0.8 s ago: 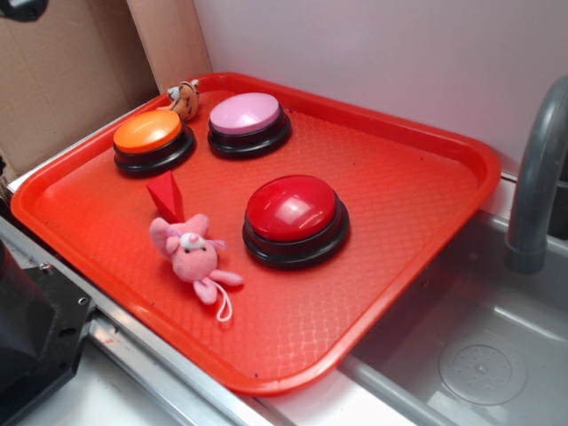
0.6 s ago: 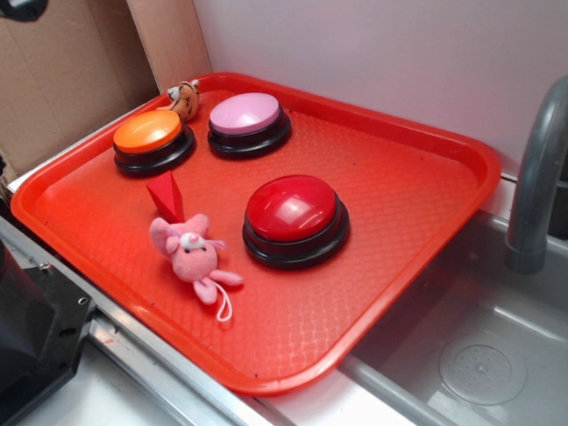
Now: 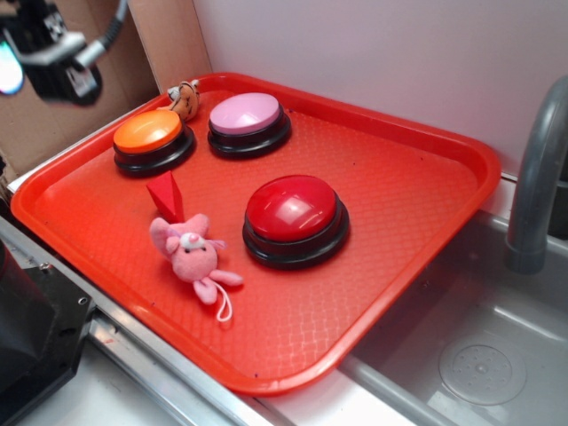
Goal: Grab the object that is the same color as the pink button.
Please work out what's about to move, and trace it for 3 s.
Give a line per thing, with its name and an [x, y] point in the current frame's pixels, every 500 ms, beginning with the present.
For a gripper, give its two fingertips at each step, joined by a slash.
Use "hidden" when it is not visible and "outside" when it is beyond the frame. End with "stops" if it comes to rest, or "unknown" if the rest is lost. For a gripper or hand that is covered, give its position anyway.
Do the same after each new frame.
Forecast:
pink plush bunny: [192, 256] [192, 256] [192, 256] [189, 257] [179, 254] [154, 152] [139, 91]
robot's right gripper: [21, 96]/[83, 102] [65, 183]/[137, 187] [126, 229]/[196, 239] [164, 251]/[229, 262] [165, 269]/[211, 277] [141, 206]/[175, 215] [119, 65]/[150, 75]

